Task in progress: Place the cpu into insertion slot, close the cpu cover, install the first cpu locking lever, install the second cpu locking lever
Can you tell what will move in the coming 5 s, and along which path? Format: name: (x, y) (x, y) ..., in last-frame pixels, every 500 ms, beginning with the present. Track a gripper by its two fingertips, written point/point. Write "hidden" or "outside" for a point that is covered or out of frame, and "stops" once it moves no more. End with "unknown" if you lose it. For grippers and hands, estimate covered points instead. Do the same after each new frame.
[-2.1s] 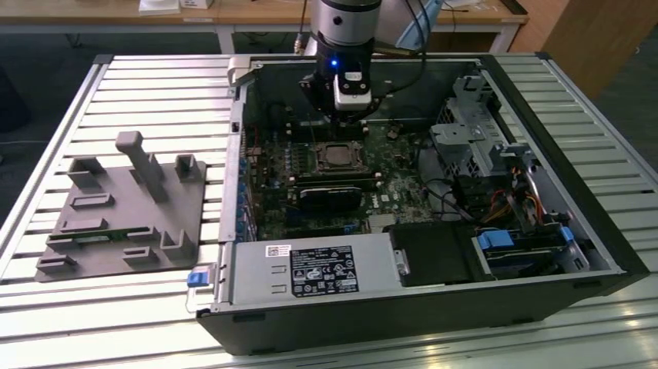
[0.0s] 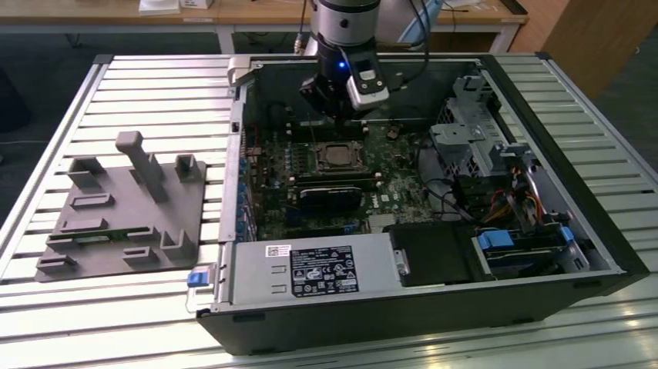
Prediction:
gripper: (339, 139)/(338, 139) (338, 138)/(338, 138) (338, 138)/(338, 138) (338, 138)/(337, 138) (333, 138)/(333, 138) (331, 137)/(330, 137) (321, 137)/(321, 137) (313, 138)/(313, 138) (309, 137)/(308, 137) (304, 136)/(304, 136) (303, 134)/(302, 134)

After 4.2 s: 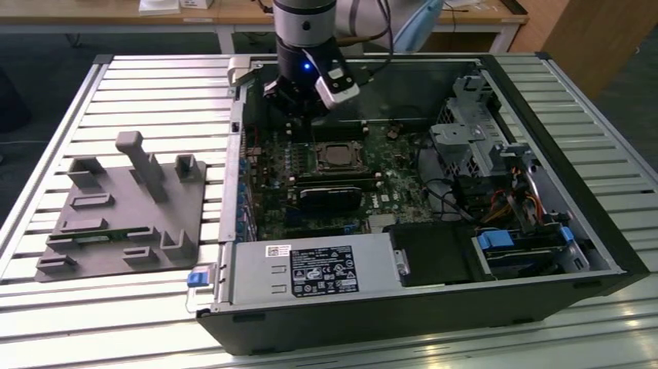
metal cpu locking lever: (313, 131) (313, 131) (313, 131) (313, 131) (313, 131) (318, 130) (326, 133) (333, 135) stops
gripper: (306, 137)/(306, 137) (303, 136)/(303, 136) (302, 132)/(302, 132) (302, 130)/(302, 130) (306, 129)/(306, 129) (314, 128)/(314, 128) (321, 128)/(321, 128) (321, 128)/(321, 128) (321, 126)/(321, 126) (324, 129)/(324, 129) (325, 131)/(325, 131)

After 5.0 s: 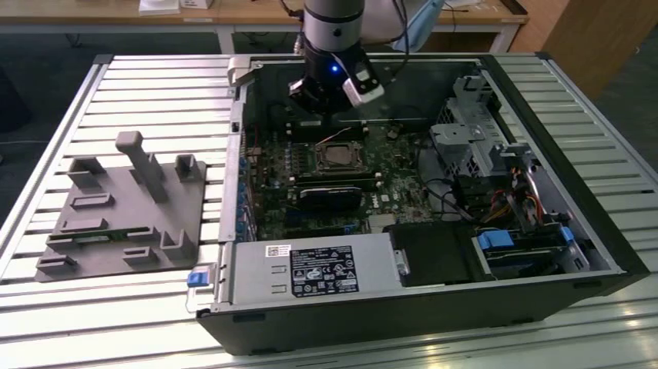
metal cpu locking lever: (359, 157) (359, 157) (359, 157) (359, 157) (359, 157) (358, 156) (356, 156) (347, 159) (341, 161) stops
gripper: (325, 131)/(325, 131) (330, 131)/(329, 131) (333, 132)/(332, 132) (334, 132)/(333, 132) (336, 133)/(336, 133) (337, 133)/(337, 133) (338, 134)/(338, 134) (340, 136)/(340, 136) (342, 137)/(342, 137) stops

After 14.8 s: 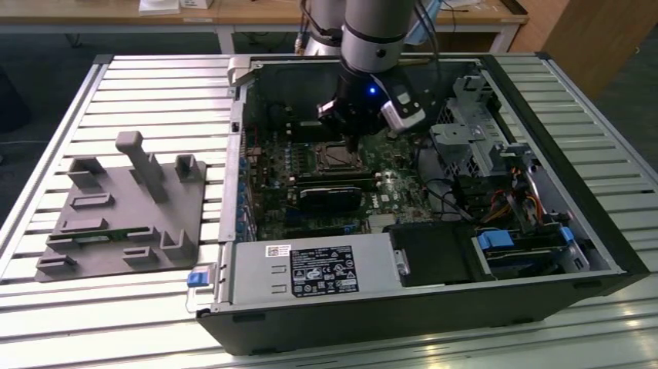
gripper: (351, 155)/(350, 155) (352, 160)/(351, 160) (351, 163)/(351, 163) (346, 165)/(345, 165) (341, 167)/(340, 167) (334, 168)/(333, 168) (333, 167)/(332, 167) (329, 167)/(329, 167) stops

